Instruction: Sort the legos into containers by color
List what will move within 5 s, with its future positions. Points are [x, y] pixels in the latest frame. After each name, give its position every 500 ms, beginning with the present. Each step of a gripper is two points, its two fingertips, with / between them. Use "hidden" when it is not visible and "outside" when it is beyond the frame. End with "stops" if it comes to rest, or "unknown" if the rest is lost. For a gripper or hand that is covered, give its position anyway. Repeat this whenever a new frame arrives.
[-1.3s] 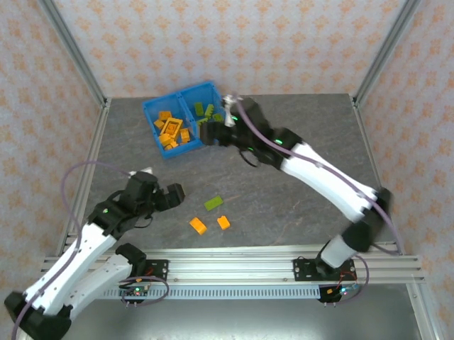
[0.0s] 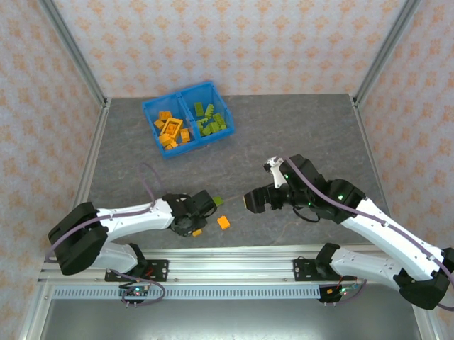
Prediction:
long orange lego brick: [196, 228] [205, 152] hidden hidden [176, 115] [176, 115] [176, 115] [176, 115] [176, 115] hidden hidden
small orange lego brick: [223, 222] [223, 222] [223, 222] [223, 222] [223, 222] hidden hidden hidden [206, 165] [189, 149] [172, 132]
robot's left gripper: [191, 226]/[197, 223] [200, 151]/[206, 148] [180, 124]/[186, 121] [169, 112]/[178, 106] [157, 112]/[171, 104] [149, 157]/[174, 164] [164, 199]/[176, 226] [166, 202]/[175, 232] [161, 198]/[174, 228] [139, 183]/[164, 202] [109, 181]/[142, 184]
robot's right gripper: [247, 198]/[270, 189] [249, 190]/[273, 184] [249, 185]/[274, 182] [249, 185]/[274, 182] [240, 189]/[265, 185] [221, 219]/[242, 209] [220, 229]/[234, 222] [222, 221]/[228, 219] [205, 174]/[212, 172] [171, 133]/[177, 132] [168, 136]/[175, 136]

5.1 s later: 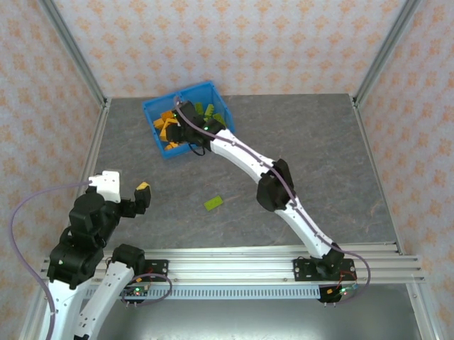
green lego brick: [214, 203] [214, 203] hidden hidden hidden [207, 131] stops
robot's left gripper: [112, 180]/[144, 183] [156, 185]/[176, 205] [166, 199]/[178, 226] [164, 203]/[176, 231] [166, 199]/[178, 227] [160, 172]/[181, 192] [146, 172]/[170, 169] [130, 175]/[154, 164] [125, 167]/[152, 161] [135, 160]/[161, 158] [138, 161]/[162, 159]
robot's right gripper: [169, 134]/[177, 134] [202, 170]/[223, 164] [203, 207]/[227, 198] [201, 208]/[221, 199] [203, 200]/[216, 195] [205, 126]/[220, 126] [197, 113]/[211, 114] [197, 100]/[220, 101] [279, 131]/[309, 133] [324, 163]/[348, 175] [313, 156]/[336, 164]

